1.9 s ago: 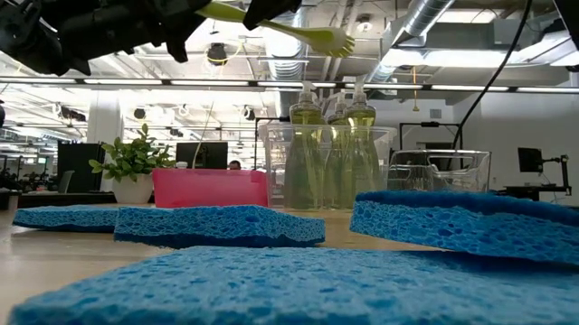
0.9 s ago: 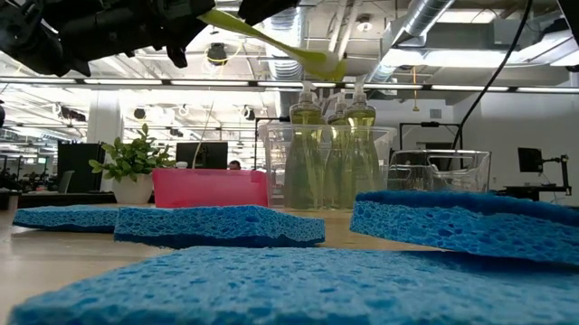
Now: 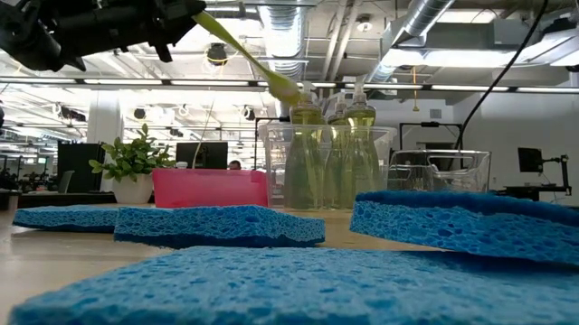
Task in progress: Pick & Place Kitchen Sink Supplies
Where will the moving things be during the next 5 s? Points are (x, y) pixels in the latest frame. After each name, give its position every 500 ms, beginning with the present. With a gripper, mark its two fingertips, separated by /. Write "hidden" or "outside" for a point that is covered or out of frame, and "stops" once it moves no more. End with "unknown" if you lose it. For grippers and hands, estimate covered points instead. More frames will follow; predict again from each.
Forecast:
green dish brush: (246, 58) (233, 65) (212, 86) (213, 114) (216, 130) (209, 145) (188, 176) (203, 183) stops
left gripper: (205, 5)/(199, 17) (198, 15)/(191, 26) (190, 36)/(183, 43) (197, 60)/(185, 68) (198, 71)/(184, 80) (200, 70)/(185, 82) (201, 74)/(191, 85) (204, 78)/(196, 88) (198, 92)/(192, 102) (196, 85)/(194, 97) (192, 67)/(192, 78)

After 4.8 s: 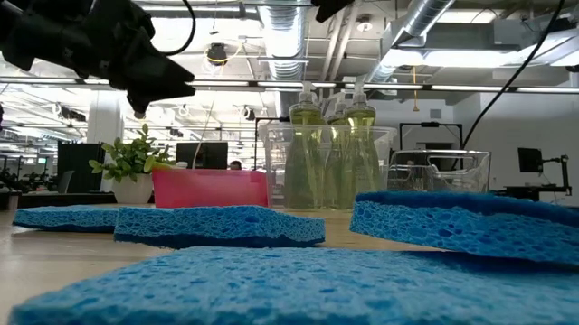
blue sponge: (470, 227) (470, 227) (470, 227) (470, 227) (470, 227) (470, 227) (470, 228) (457, 228) (463, 228) (476, 237) (481, 122)
blue sponge: (312, 291) (312, 291) (312, 291) (312, 291) (312, 291) (312, 291) (312, 287) (331, 289) (348, 290) (373, 292) (376, 293)
blue sponge: (219, 228) (219, 228) (219, 228) (219, 228) (219, 228) (219, 228) (220, 223) (223, 243) stops
left gripper: (194, 78)/(195, 91) (187, 50)/(187, 59) (180, 22)/(179, 26) (174, 0)/(172, 0) (175, 0)/(173, 0) (175, 0)/(173, 0) stops
right gripper: (318, 21)/(313, 3) outside outside outside outside (577, 117)/(505, 111) (577, 230)/(487, 194) (536, 264)/(460, 217) (496, 250)/(457, 226) (540, 246)/(516, 230) (568, 83)/(538, 63)

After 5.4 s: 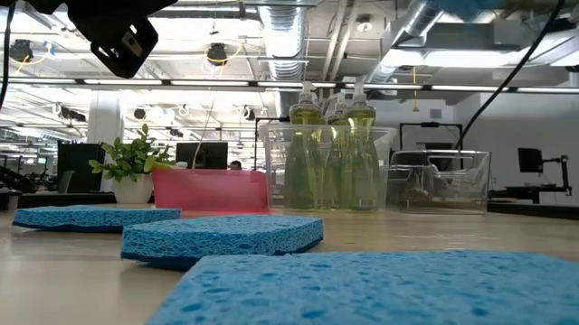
blue sponge: (461, 5) hidden hidden (459, 73) (454, 101) (440, 134) (439, 174) (440, 201) (437, 204) stops
left gripper: (177, 0)/(175, 0) (186, 0)/(185, 3) (202, 10)/(199, 18) (244, 30)/(243, 53) (277, 68)/(276, 88) (284, 80)/(283, 98) (283, 84)/(282, 102) (260, 100)/(261, 115) (205, 135)/(210, 144) (173, 157)/(180, 155) (174, 160)/(182, 151)
right gripper: outside outside outside (456, 62)/(461, 60) (449, 92)/(453, 88) (438, 120)/(436, 117) (433, 120)/(424, 118) (424, 106)/(412, 100) (409, 81)/(398, 65) (398, 89)/(391, 66) (446, 174)/(420, 161)

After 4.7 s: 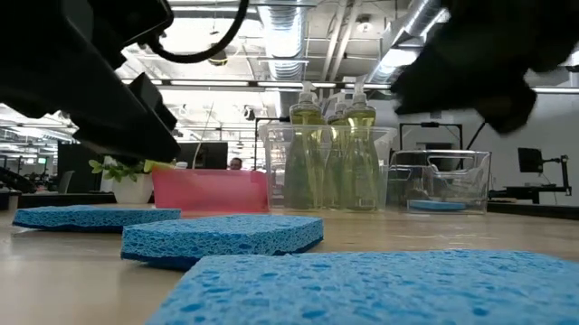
blue sponge: (376, 293) (376, 293) (360, 292) (350, 291) (384, 289) (449, 284) (462, 276) (472, 255) hidden hidden (415, 33)
left gripper: (174, 158)/(180, 150) (174, 162)/(184, 153) (163, 162)/(175, 151) (163, 162)/(175, 151) (163, 162)/(175, 151) (163, 162)/(175, 151) (163, 163)/(175, 153) (176, 136)/(185, 129) (205, 17)/(209, 21) (188, 3)/(191, 10) (180, 30)/(183, 50)
right gripper: (396, 113)/(393, 89) (479, 214)/(439, 209) (445, 268)/(406, 255) (411, 257)/(376, 238) (419, 257)/(388, 236) (471, 263)/(446, 247) (493, 256)/(476, 244) (496, 227)/(483, 222) outside outside outside

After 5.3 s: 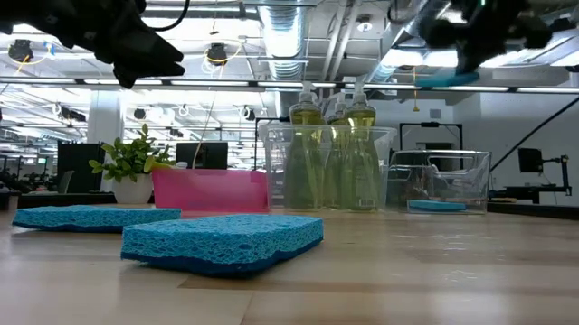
blue sponge: (447, 80) (431, 107) (420, 129) (418, 150) (425, 182) (429, 197) stops
left gripper: (183, 56)/(185, 71) (194, 70)/(190, 82) (194, 68)/(191, 82) (194, 68)/(191, 81) (190, 84)/(186, 97) (182, 109)/(177, 121) (181, 109)/(177, 122) (179, 106)/(176, 120) (174, 102)/(172, 117) (169, 97)/(169, 114) (160, 88)/(163, 109)
right gripper: (461, 75)/(457, 74) (443, 102)/(439, 100) (432, 124)/(428, 121) (427, 141)/(423, 140) (429, 147)/(419, 147) (424, 138)/(411, 139) (424, 116)/(411, 115) (417, 92)/(405, 88) (393, 84)/(382, 79) (370, 77)/(359, 69) (345, 69)/(337, 57)

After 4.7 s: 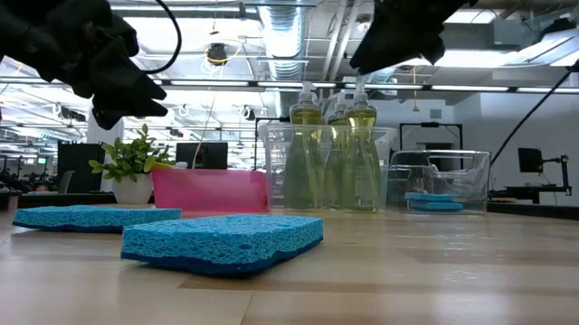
blue sponge: (223, 243) (223, 243) (223, 243) (223, 243) (224, 241) (251, 236) (345, 219) (345, 219) (345, 219) (345, 219) (373, 219)
left gripper: (166, 95)/(167, 113) (157, 84)/(160, 106) (127, 60)/(140, 87) (122, 74)/(138, 104) (92, 51)/(117, 90) (90, 45)/(116, 85) (92, 43)/(117, 83) (100, 45)/(122, 85) (104, 46)/(126, 86) stops
right gripper: (360, 74)/(350, 65) (336, 66)/(327, 51) (345, 38)/(343, 14) (291, 77)/(285, 51) (262, 201)/(256, 186) (277, 226)/(271, 218) (368, 208)/(362, 201) (425, 187)/(420, 181) (349, 111)/(336, 91) (339, 171)/(327, 160) (371, 216)/(361, 210)

